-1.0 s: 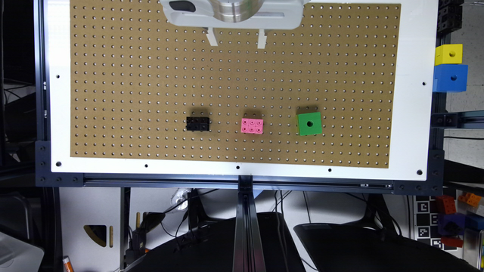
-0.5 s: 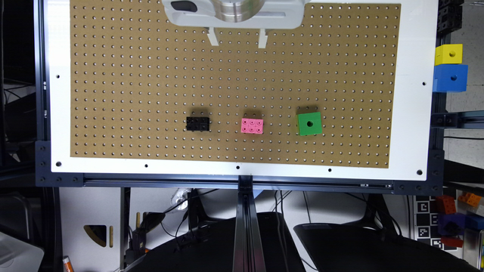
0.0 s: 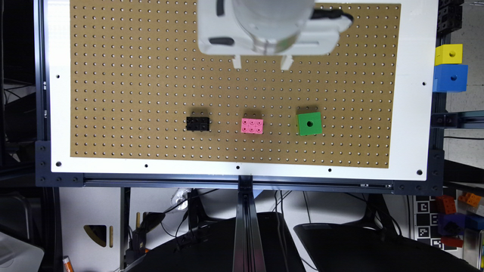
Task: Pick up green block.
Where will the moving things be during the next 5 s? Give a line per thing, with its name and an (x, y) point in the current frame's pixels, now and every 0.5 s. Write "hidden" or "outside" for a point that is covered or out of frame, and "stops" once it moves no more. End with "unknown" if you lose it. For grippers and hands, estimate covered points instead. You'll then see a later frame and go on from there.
gripper: (259, 62) (310, 89) (315, 94) (327, 102) (327, 110) (320, 115) (311, 118) (312, 123) (315, 131) (319, 130) (317, 128)

